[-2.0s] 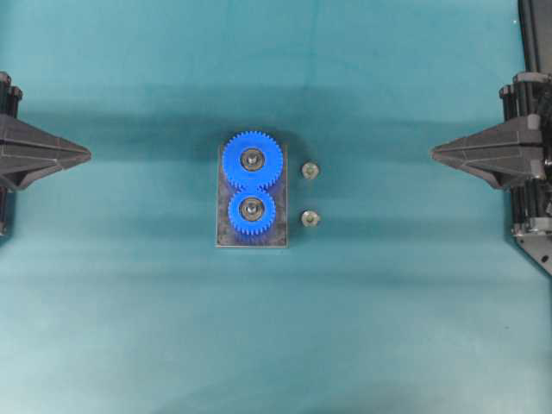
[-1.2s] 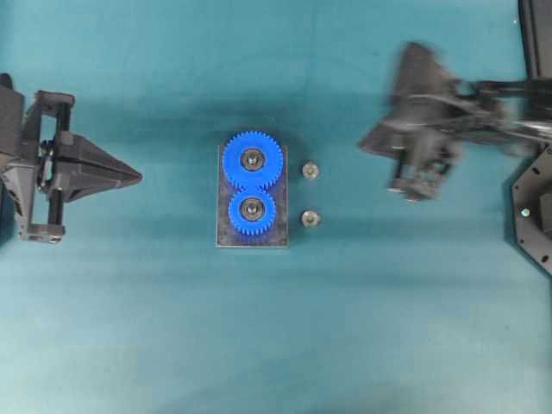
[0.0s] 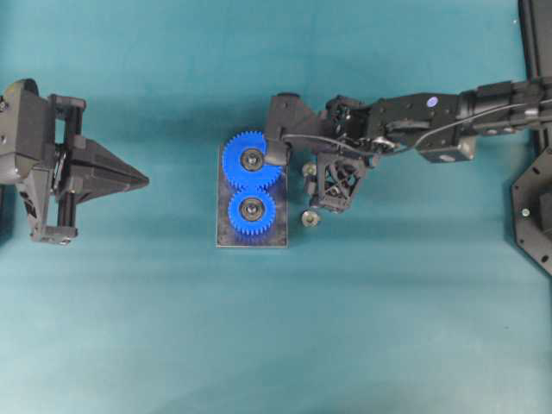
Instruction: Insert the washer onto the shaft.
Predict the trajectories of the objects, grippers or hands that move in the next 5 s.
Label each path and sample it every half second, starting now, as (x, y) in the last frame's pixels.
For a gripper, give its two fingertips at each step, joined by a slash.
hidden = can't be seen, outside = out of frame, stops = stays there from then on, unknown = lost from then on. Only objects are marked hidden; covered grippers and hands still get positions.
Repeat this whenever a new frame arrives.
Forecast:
small metal washer: (310, 170) (310, 170) (310, 170) hidden hidden hidden hidden hidden (252, 159) stops
robot's right gripper: (307, 193)/(315, 152) (305, 194)/(313, 154) (307, 189)/(309, 175) (301, 181)/(304, 165) (253, 166)/(255, 149) (253, 164)/(255, 148) (250, 165)/(252, 149) (250, 168)/(252, 151) (250, 182)/(257, 134) (295, 191)/(300, 144) (307, 240)/(310, 196)

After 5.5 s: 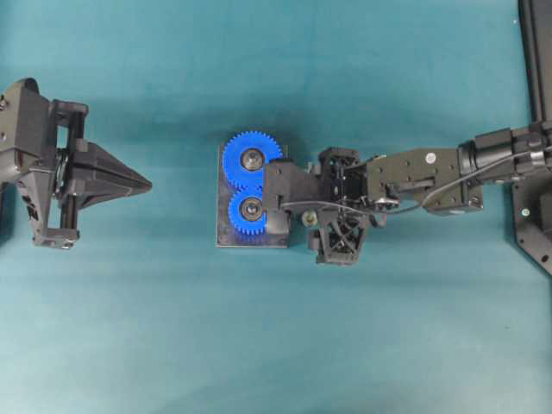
small metal washer: (310, 218) (310, 218) (310, 218) hidden hidden hidden hidden hidden (252, 209) stops
robot's right gripper: (310, 244)/(312, 203) (308, 240)/(310, 206) (309, 232)/(310, 215) (314, 227)/(315, 210) (261, 207)/(262, 189) (252, 213)/(253, 195) (250, 217)/(251, 199) (248, 218)/(249, 200) (248, 219)/(249, 201) (249, 233)/(252, 185) (277, 214)/(281, 171)

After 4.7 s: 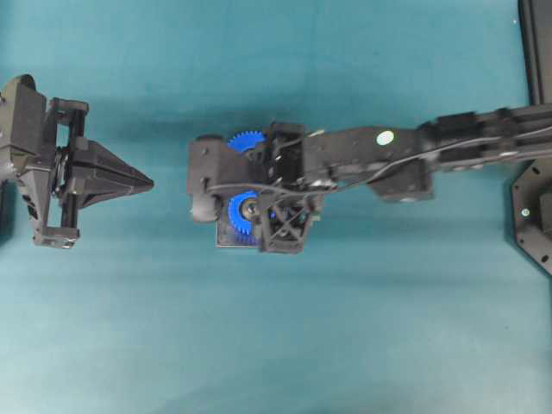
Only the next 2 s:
robot's right gripper: (257, 229)/(260, 182) (287, 198)/(291, 165) (305, 179)/(306, 178) (328, 175)/(328, 175) (347, 181)/(347, 180)

